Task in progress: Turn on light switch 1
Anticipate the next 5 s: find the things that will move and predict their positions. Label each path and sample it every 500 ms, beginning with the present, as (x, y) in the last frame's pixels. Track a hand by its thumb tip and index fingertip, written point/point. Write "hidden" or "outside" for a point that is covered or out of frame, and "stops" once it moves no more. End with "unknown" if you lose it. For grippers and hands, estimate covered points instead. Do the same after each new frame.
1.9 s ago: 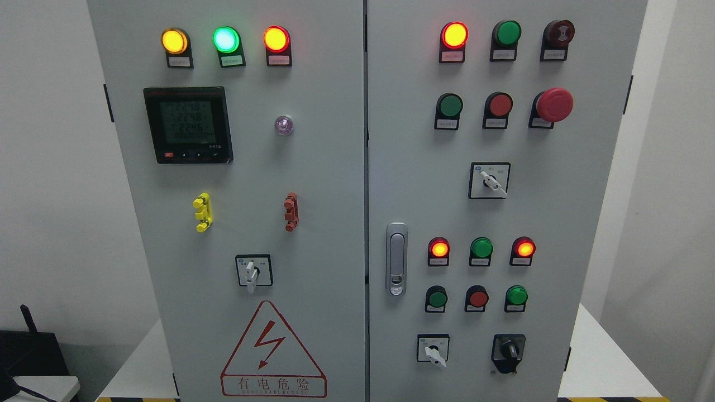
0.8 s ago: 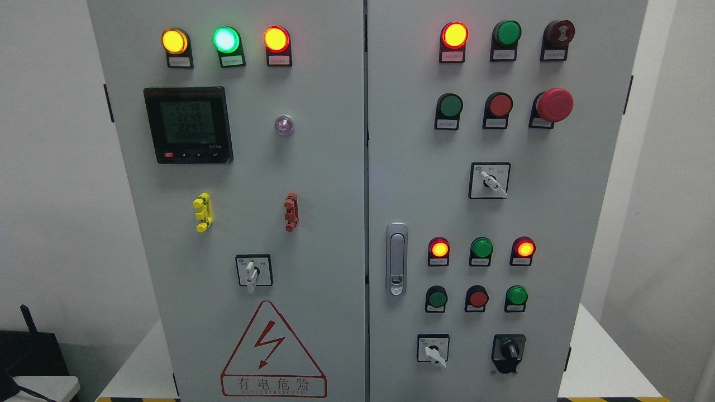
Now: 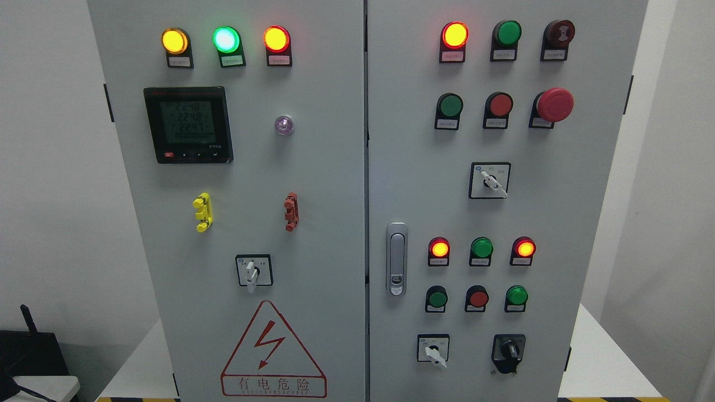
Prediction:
dark grey robot hand: outside outside outside outside outside outside (221, 315)/(206, 325) (237, 301)/(217, 315) (249, 290)/(228, 308) (255, 286)/(237, 302) (258, 285)/(241, 299)

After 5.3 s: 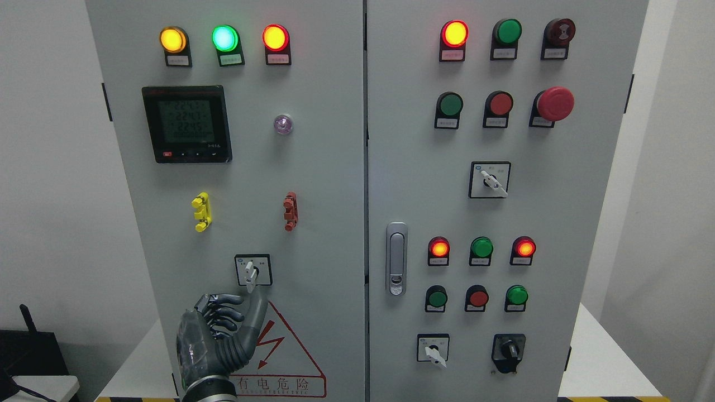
dark grey robot hand: (259, 286)/(242, 298) (261, 277)/(245, 290) (261, 272)/(245, 286) (261, 270)/(246, 283) (261, 269)/(246, 283) stops

